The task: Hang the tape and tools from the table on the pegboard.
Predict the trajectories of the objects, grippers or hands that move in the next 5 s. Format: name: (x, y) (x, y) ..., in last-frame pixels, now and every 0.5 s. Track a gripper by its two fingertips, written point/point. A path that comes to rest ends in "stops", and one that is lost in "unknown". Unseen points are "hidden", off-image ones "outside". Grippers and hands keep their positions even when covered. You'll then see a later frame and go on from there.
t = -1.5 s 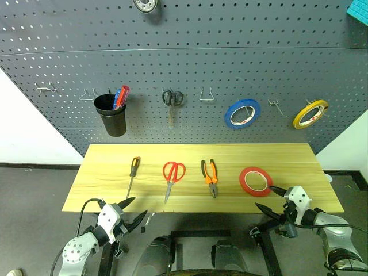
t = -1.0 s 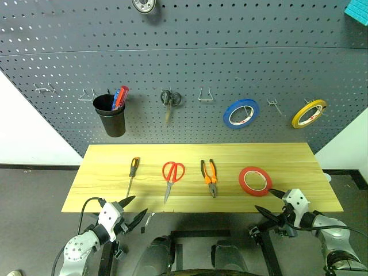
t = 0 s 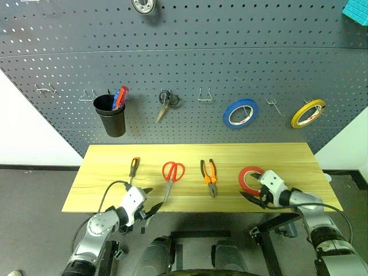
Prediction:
red tape roll: (255, 181) (254, 181) (254, 181) (255, 179) (262, 171) (270, 130) (270, 109) (262, 113) (259, 112) (258, 110) (257, 109)
orange and black pliers: (209, 178) (209, 178) (208, 178) (207, 177) (206, 176) (205, 176) (205, 176) (204, 175) (202, 175) (201, 174) (193, 163)
red-handled scissors: (172, 178) (171, 178) (171, 178) (170, 178) (168, 178) (168, 178) (168, 178) (167, 178) (164, 178) stops
orange and black screwdriver: (132, 175) (131, 175) (131, 175) (131, 176) (129, 176) (127, 177) (127, 177) (126, 178) (124, 178) (122, 178) (121, 179)
left gripper: (154, 189)/(163, 202) (163, 189)/(171, 204) (173, 189)/(179, 206) (178, 186)/(184, 204) (178, 171)/(187, 188) (188, 150)/(199, 168) (191, 141)/(204, 159) (175, 148)/(187, 164) (152, 165)/(161, 179) (145, 175)/(153, 189) (142, 165)/(152, 178)
right gripper: (250, 174)/(239, 191) (248, 176)/(240, 191) (246, 178)/(240, 191) (246, 181)/(243, 189) (257, 179)/(254, 182) (264, 140)/(261, 143) (270, 121)/(263, 121) (251, 140)/(238, 145) (208, 160)/(200, 178) (193, 162)/(192, 177) (189, 158)/(187, 167)

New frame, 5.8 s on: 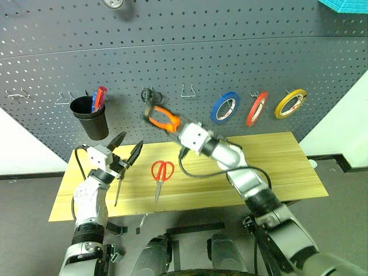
red tape roll: (257, 109) (255, 108) (254, 108) (253, 108) (259, 108) (265, 108) (270, 106) (271, 105) stops
orange and black pliers: (167, 120) (173, 81) (180, 67) (182, 55) (183, 56) (184, 56) (187, 53) (191, 48) (195, 45) (200, 55) (202, 71)
red-handled scissors: (161, 178) (160, 178) (160, 178) (159, 178) (162, 176) (164, 174) (166, 172) stops
orange and black screwdriver: (120, 179) (119, 179) (118, 179) (118, 179) (120, 176) (123, 174) (124, 171) stops
left gripper: (126, 132)/(143, 140) (127, 127)/(145, 135) (129, 128)/(148, 136) (131, 128)/(150, 136) (128, 132)/(147, 140) (124, 137)/(145, 145) (126, 134)/(146, 143) (129, 131)/(149, 141) stops
right gripper: (178, 123)/(173, 128) (184, 90)/(178, 94) (188, 79)/(182, 83) (189, 70)/(182, 74) (190, 71)/(182, 74) (191, 71)/(183, 75) (194, 69)/(187, 72) (198, 65)/(190, 68) (202, 62)/(194, 65) (209, 57)/(193, 64) (230, 42)/(200, 55)

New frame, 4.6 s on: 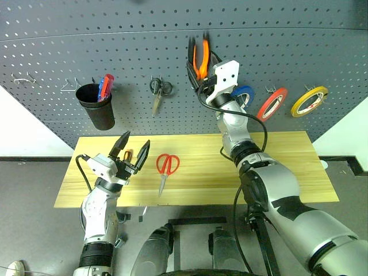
red tape roll: (272, 105) (273, 104) (276, 107) (274, 107) (273, 107) (273, 107) (273, 108) (273, 109) (269, 109) (268, 110) (265, 111)
orange and black pliers: (200, 62) (203, 73) (208, 78) (207, 78) (205, 78) (206, 79) (207, 80) (207, 81) (204, 82) (203, 84) (201, 85)
red-handled scissors: (166, 171) (166, 171) (169, 170) (168, 171) (167, 171) (165, 171) (155, 153) (140, 125) (150, 99) (148, 100) (164, 107)
left gripper: (130, 131)/(149, 140) (127, 130)/(147, 139) (131, 155)/(150, 157) (149, 167)/(169, 168) (156, 173)/(171, 173) (159, 177)/(165, 177) (153, 162)/(157, 162) (142, 137)/(145, 138) (150, 112)/(153, 114) (147, 112)/(151, 114) (131, 127)/(150, 129)
right gripper: (210, 51)/(187, 60) (235, 40)/(203, 54) (226, 126)/(210, 148) (225, 151)/(214, 174) (226, 154)/(215, 177) (226, 156)/(216, 179) (227, 150)/(216, 173) (227, 140)/(217, 164) stops

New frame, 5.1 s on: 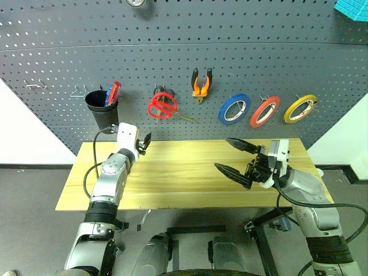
red tape roll: (265, 112) (263, 112) (257, 111) (259, 111) (261, 112) (262, 112) (261, 112) (256, 111) (261, 114) stops
orange and black pliers: (201, 86) (200, 87) (194, 87) (196, 87) (197, 87) (199, 87) (197, 87) (193, 87) (199, 90) (198, 92) (198, 93)
red-handled scissors: (168, 109) (160, 110) (147, 105) (151, 105) (154, 105) (159, 106) (157, 107) (150, 108) (159, 109) (158, 111) (156, 112)
orange and black screwdriver: (126, 174) (125, 175) (122, 177) (92, 128) (62, 79) (36, 36) (83, 93) (89, 108) (99, 110) (100, 112) (100, 113)
left gripper: (128, 130)/(151, 133) (114, 169)/(131, 170) (116, 174)/(129, 175) (89, 127)/(100, 128) (63, 80)/(71, 80) (40, 39)/(48, 38) (61, 62)/(81, 65) (85, 91)/(104, 101) (124, 169)/(138, 180) (125, 195)/(139, 205) (129, 188)/(143, 198)
right gripper: (225, 139)/(214, 163) (223, 168)/(215, 194) (224, 175)/(218, 202) (223, 158)/(217, 184) (223, 140)/(216, 167) (222, 127)/(214, 152) (223, 131)/(214, 156) (225, 144)/(216, 168) (236, 167)/(227, 189) (262, 182)/(251, 200) (259, 171)/(246, 189)

